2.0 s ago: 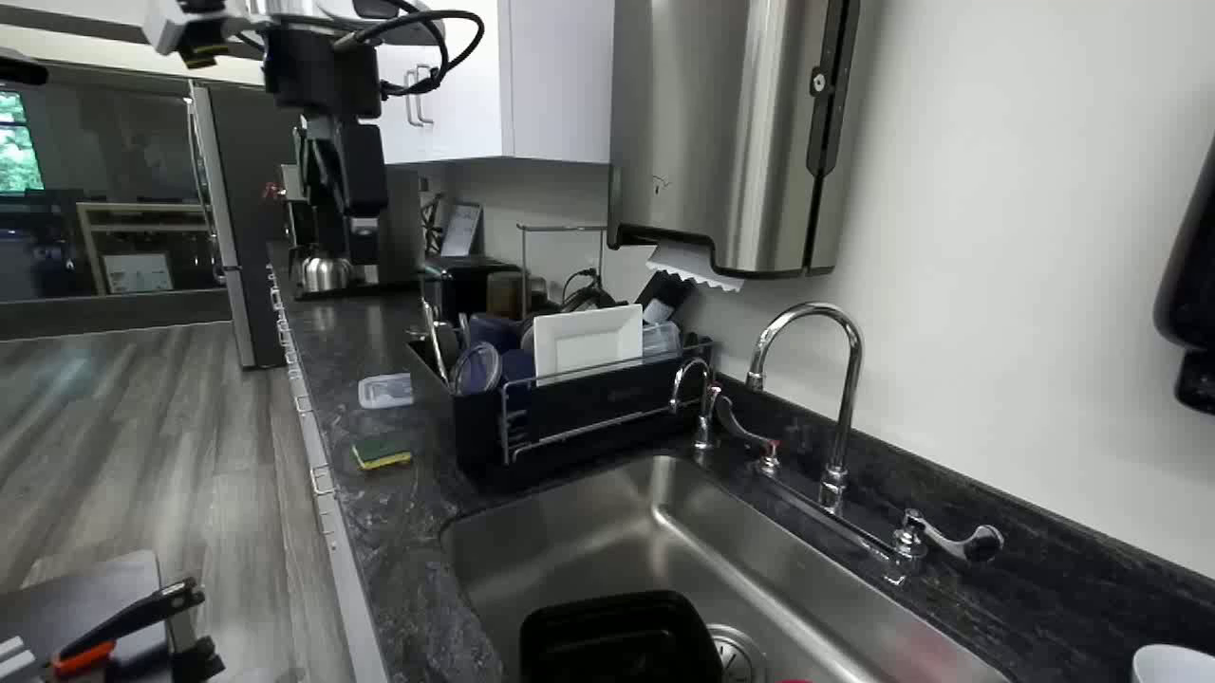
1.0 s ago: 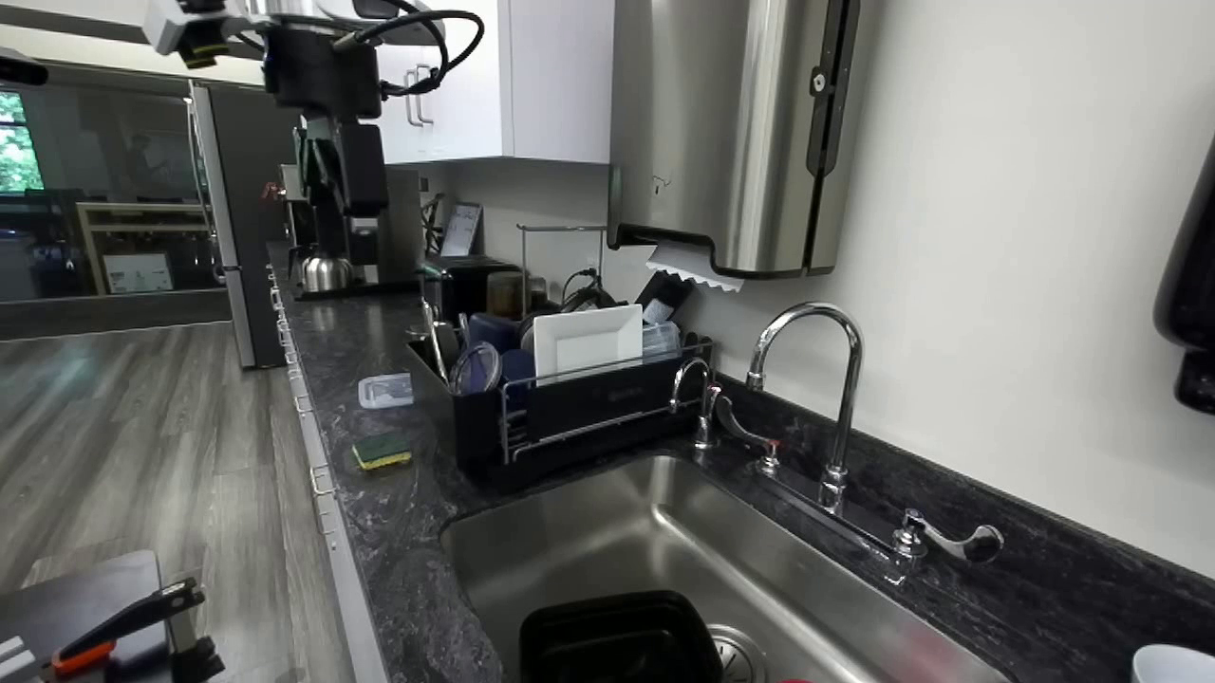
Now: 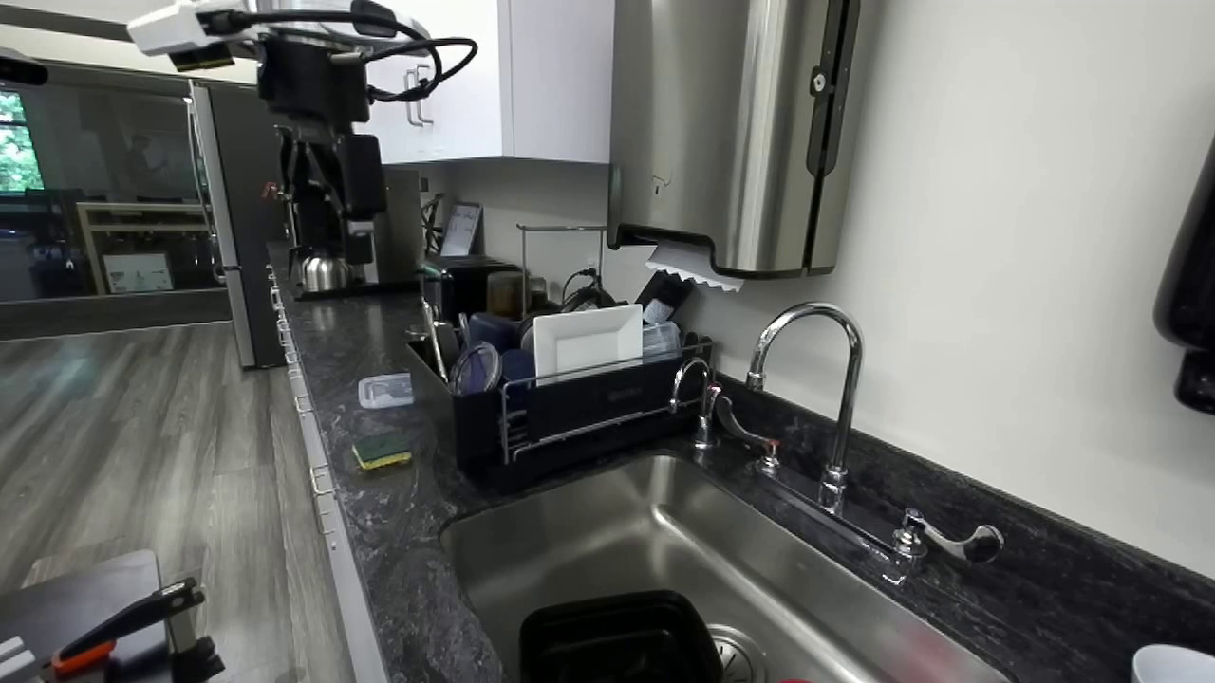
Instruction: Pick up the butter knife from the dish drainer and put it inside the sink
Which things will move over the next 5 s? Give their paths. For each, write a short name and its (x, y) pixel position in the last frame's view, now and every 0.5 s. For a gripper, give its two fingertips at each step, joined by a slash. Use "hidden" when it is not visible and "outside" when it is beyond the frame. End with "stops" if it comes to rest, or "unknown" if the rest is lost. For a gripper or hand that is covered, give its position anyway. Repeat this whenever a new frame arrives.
gripper: (364, 260)/(320, 245) (375, 287)/(310, 266) (374, 307)/(293, 284) (373, 306)/(292, 283) (366, 298)/(281, 276) (366, 296)/(280, 283) (373, 300)/(290, 295) (407, 284)/(332, 288) (432, 303)/(364, 311) (448, 306)/(384, 315) (455, 318)/(394, 327)

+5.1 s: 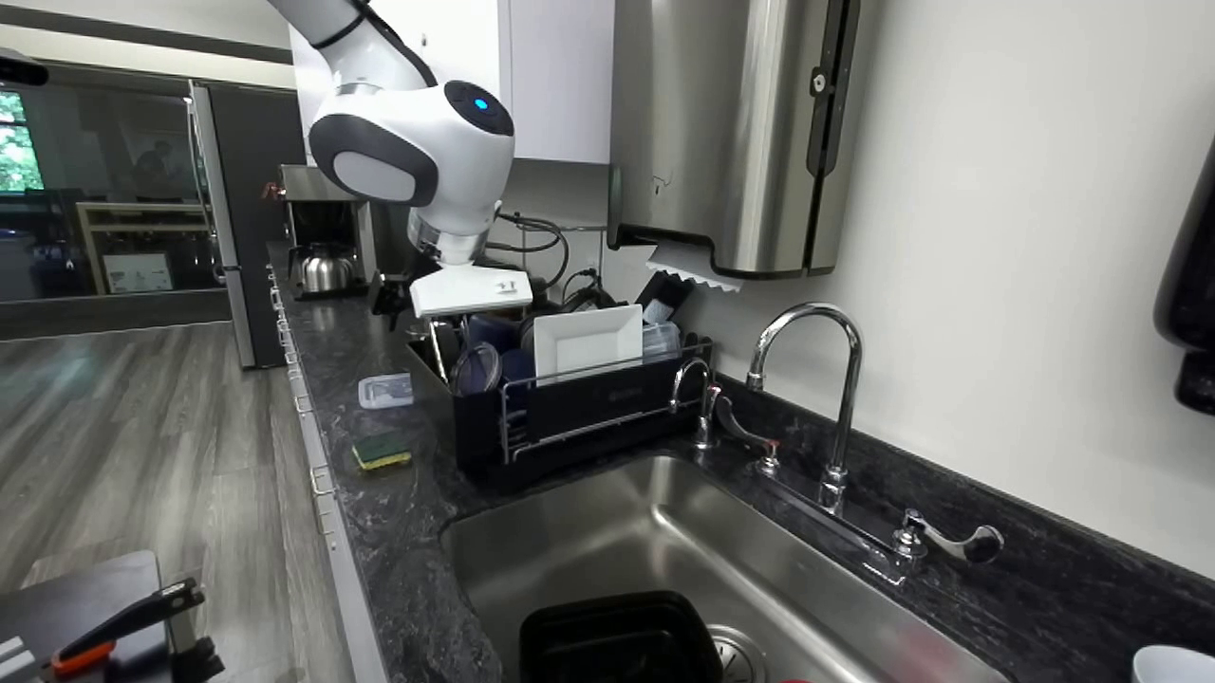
silver butter knife: (442, 370) (442, 370) (442, 370) (445, 364) (450, 353) (455, 342) (452, 319) (450, 308) (475, 307) (501, 310) (535, 356)
gripper: (456, 319)/(395, 328) (451, 322)/(395, 330) (442, 325)/(416, 330) (441, 323)/(429, 325) (437, 323)/(431, 324) (434, 289)/(428, 290) (429, 261)/(423, 262) (431, 250)/(425, 250) (443, 247)/(437, 248) (476, 254)/(470, 256) (505, 280)/(498, 281)

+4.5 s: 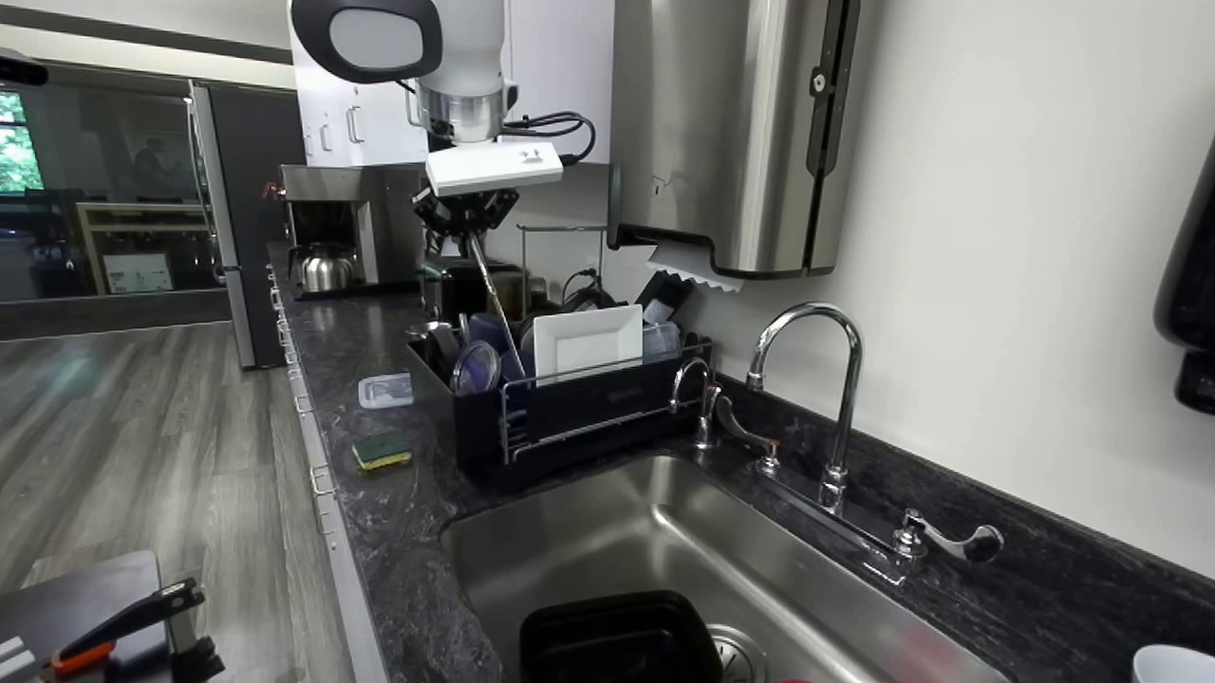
silver butter knife: (499, 307) (533, 353) (566, 399) (590, 449) (605, 490) (608, 500) (607, 507) (603, 512) (598, 505) (593, 495) (606, 516)
gripper: (475, 253)/(468, 255) (502, 277)/(496, 279) (552, 324)/(544, 325) (581, 383)/(574, 384) (598, 421)/(591, 422) (605, 425)/(597, 426) (613, 431)/(605, 431) (608, 437)/(601, 437) (614, 425)/(607, 425) (631, 422)/(624, 421) (662, 445)/(655, 443)

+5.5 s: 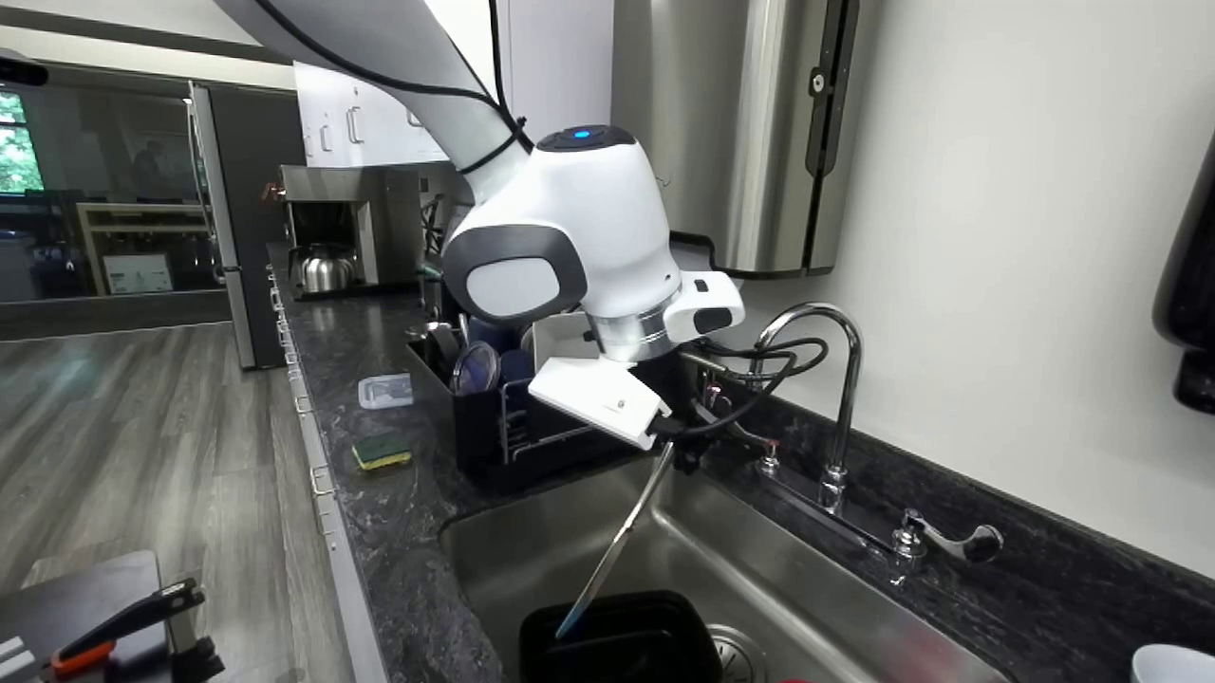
silver butter knife: (619, 539) (623, 561) (623, 552) (623, 552) (623, 552) (633, 545) (651, 557) (664, 576) (672, 584) (666, 580) (659, 605)
gripper: (692, 468)/(685, 465) (708, 494)/(701, 490) (707, 484)/(700, 481) (707, 484)/(701, 481) (707, 484)/(701, 481) (709, 479)/(703, 476) (739, 491)/(733, 487) (753, 541)/(748, 536) (762, 549)/(759, 544) (755, 544)/(752, 539) (747, 575)/(744, 569)

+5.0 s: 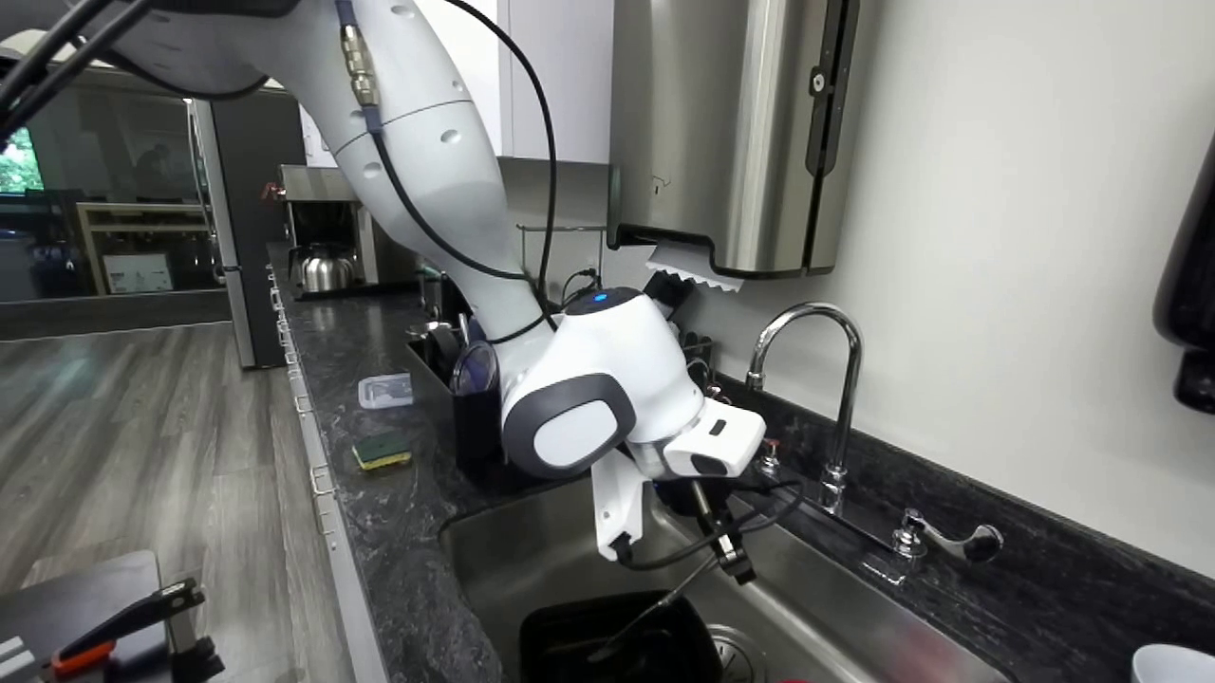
silver butter knife: (659, 605) (663, 629) (660, 641) (653, 640) (646, 643) (642, 647) (642, 647) (658, 657) (689, 679) stops
gripper: (747, 575)/(744, 569) (751, 605)/(749, 599) (745, 620)/(742, 614) (739, 616)/(736, 610) (730, 626)/(727, 620) (727, 629)/(724, 623) (726, 628)/(723, 622) (725, 628)/(721, 621) (731, 641)/(712, 602) (736, 638)/(706, 583) (749, 606)/(717, 555)

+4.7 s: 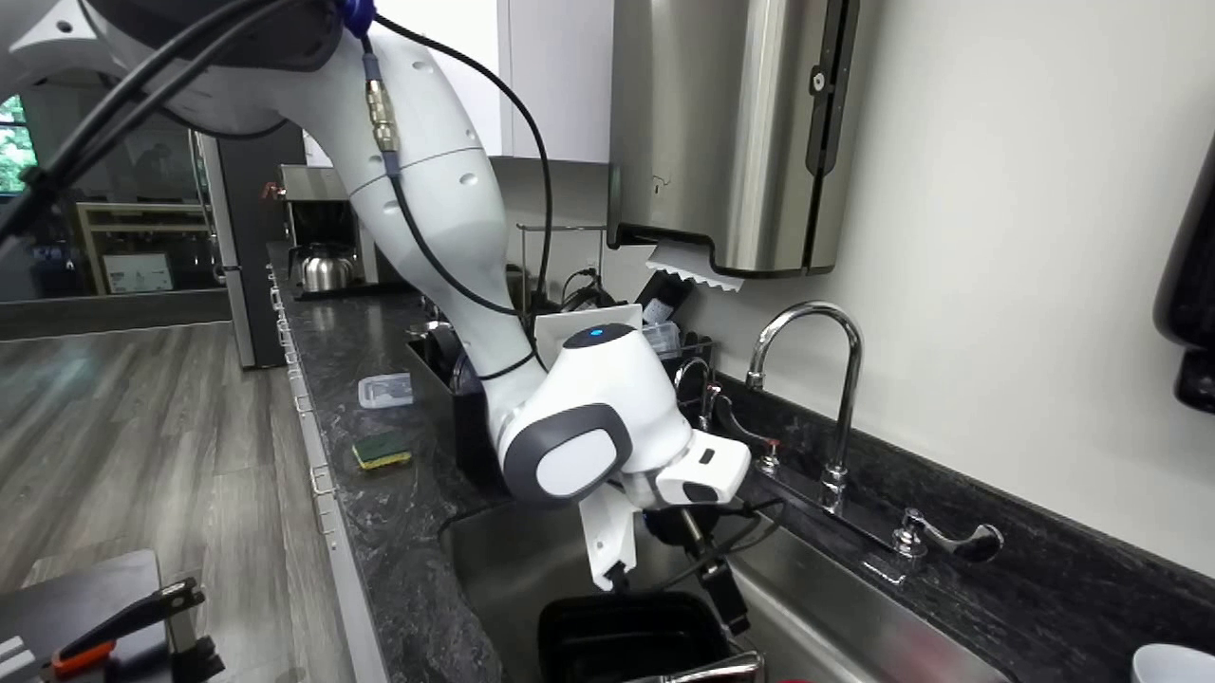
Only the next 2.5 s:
gripper: (741, 624)/(711, 571) (754, 582)/(720, 535) (742, 509)/(703, 471) (704, 431)/(665, 403) (661, 410)/(624, 385) (660, 410)/(624, 385)

